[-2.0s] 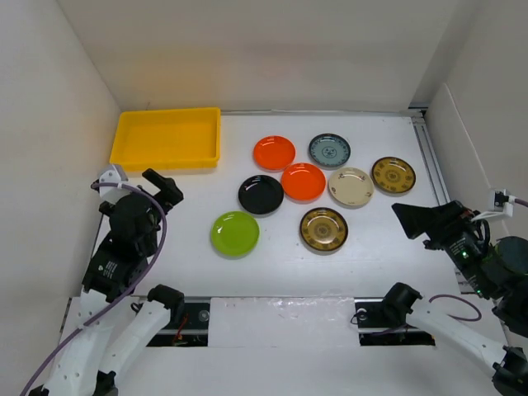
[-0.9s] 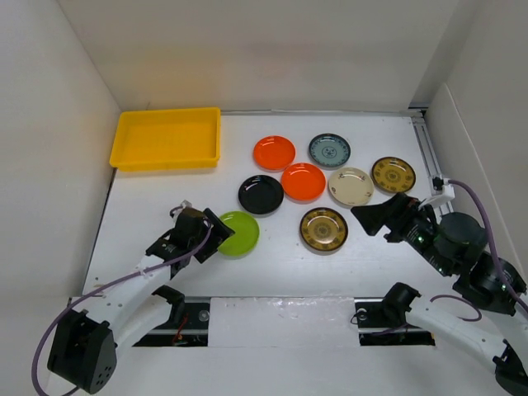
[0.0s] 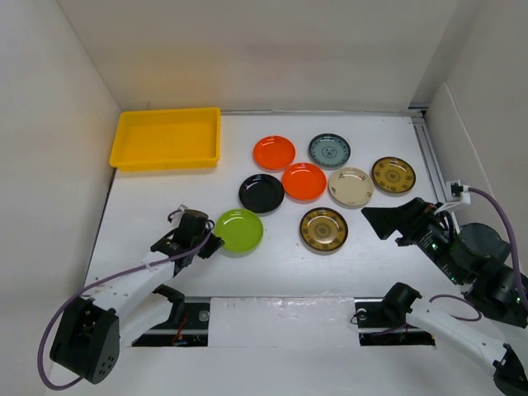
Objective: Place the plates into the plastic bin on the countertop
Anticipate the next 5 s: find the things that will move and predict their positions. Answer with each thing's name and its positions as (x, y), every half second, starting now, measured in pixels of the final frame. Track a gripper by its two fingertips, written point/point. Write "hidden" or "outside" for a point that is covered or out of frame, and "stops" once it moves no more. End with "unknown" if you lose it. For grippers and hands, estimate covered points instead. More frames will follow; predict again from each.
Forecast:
green plate: (238, 230) (213, 164) (195, 117) (195, 135) (196, 139) (196, 139) (196, 139) (196, 139) (196, 139) (196, 139) hidden
black plate: (262, 193) (262, 193) (262, 193) (262, 193) (262, 193) (262, 193) (258, 186) (233, 162) (207, 138) (196, 136) (196, 137)
robot's left gripper: (220, 241)/(220, 241) (197, 178)/(197, 178) (182, 127)/(182, 127) (176, 145)/(191, 125) (224, 180)/(245, 166) (231, 209)/(249, 198) (244, 197)/(244, 197) (217, 182)/(217, 182) (183, 135)/(183, 135) (173, 146)/(184, 128) (253, 171)/(275, 160)
robot's right gripper: (364, 205)/(383, 208) (357, 200)/(378, 203) (354, 201)/(375, 202) (366, 202)/(384, 202) (352, 207)/(371, 207) (350, 207)/(370, 207) (351, 207)/(370, 206) (350, 206)/(369, 206) (341, 205)/(362, 205) stops

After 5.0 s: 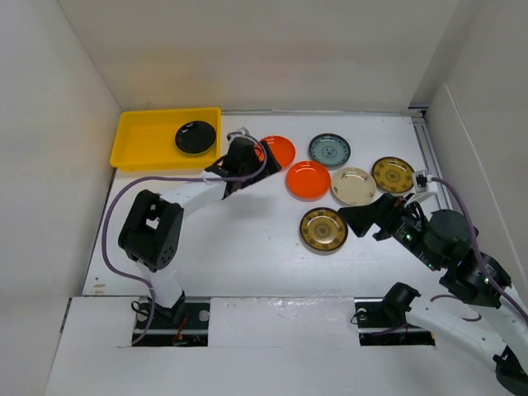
orange plate: (308, 179) (308, 179) (309, 181) (298, 172) (248, 131) (222, 134) (195, 136) stops
yellow-brown patterned plate: (323, 229) (323, 229) (323, 229) (323, 229) (323, 229) (323, 229) (323, 229) (323, 229) (325, 227) (241, 154) (198, 139)
robot's left gripper: (256, 177)/(278, 167) (281, 194)/(300, 187) (290, 186)/(293, 184) (279, 180)/(279, 180) (191, 135)/(191, 135) (173, 140)/(185, 120) (252, 176)/(274, 166) (283, 226)/(304, 224) (305, 219)/(305, 219) (224, 157)/(224, 157) (175, 139)/(175, 139)
robot's right gripper: (340, 206)/(360, 205) (349, 207)/(367, 206) (349, 208)/(367, 208) (350, 209)/(368, 208) (348, 210)/(366, 210) (350, 211)/(367, 211) (359, 207)/(377, 207) (371, 212)/(387, 212) (363, 211)/(381, 213) (347, 206)/(366, 208) (341, 206)/(359, 207)

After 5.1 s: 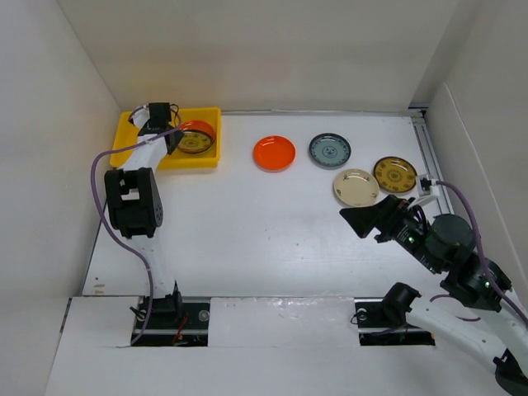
orange plate: (274, 153) (274, 153) (274, 153) (274, 152) (276, 152) (227, 134) (187, 122) (195, 134) stops
robot's left gripper: (172, 144)/(176, 139) (200, 148)/(219, 130) (253, 184)/(271, 168) (257, 164)/(266, 154) (259, 159)/(259, 159) (217, 116)/(217, 116) (172, 135)/(172, 135) (177, 142)/(190, 120) (284, 175)/(304, 166) (302, 157)/(319, 146) (313, 155)/(318, 151)

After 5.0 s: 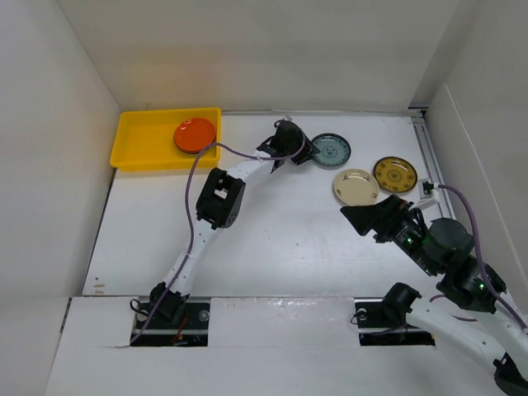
blue patterned plate: (329, 150) (304, 125) (264, 110) (201, 122) (197, 130) (194, 133) stops
cream plate: (356, 188) (356, 188) (356, 188) (356, 188) (356, 188) (356, 188) (356, 188) (357, 188) (337, 171) (249, 123) (195, 133)
robot's left gripper: (313, 156)/(318, 152) (310, 155)/(310, 155) (233, 110)/(233, 110) (189, 132)/(189, 132) (178, 144)/(188, 126) (210, 130)/(228, 112) (307, 184)/(327, 177) (335, 190)/(350, 185) (330, 186)/(330, 186) (200, 115)/(200, 115) (180, 147)/(183, 142)
robot's right gripper: (342, 205)/(358, 209) (352, 207)/(366, 210) (354, 209)/(368, 212) (354, 209)/(368, 212) (355, 207)/(369, 210) (358, 206)/(372, 210) (366, 206)/(378, 209) (360, 214)/(371, 218) (361, 216)/(371, 219) (342, 211)/(357, 216) (332, 205)/(349, 212)

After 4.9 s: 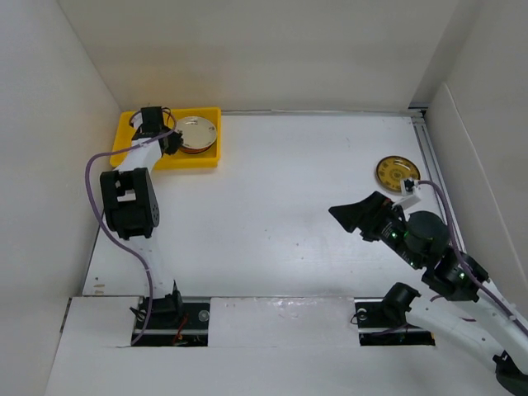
yellow-brown patterned plate: (398, 174) (398, 174) (397, 174) (397, 172) (396, 168) (393, 159) (384, 155) (316, 158) (273, 157) (233, 145) (192, 136)
robot's left gripper: (181, 142)/(181, 142) (170, 138)/(183, 116) (225, 167)/(246, 154) (228, 174)/(251, 168) (224, 182)/(248, 175) (223, 182)/(247, 174) (225, 181)/(248, 173) (257, 174)/(277, 168) (264, 167)/(266, 166) (227, 154)/(227, 154) (177, 137)/(177, 137)
robot's right gripper: (330, 206)/(347, 212) (335, 188)/(351, 203) (392, 179)/(392, 206) (407, 176)/(405, 198) (404, 170)/(406, 186) (403, 172)/(404, 176) (398, 168)/(398, 168) (333, 166)/(333, 166) (308, 175)/(308, 175) (302, 172)/(319, 185) (293, 205)/(312, 216)

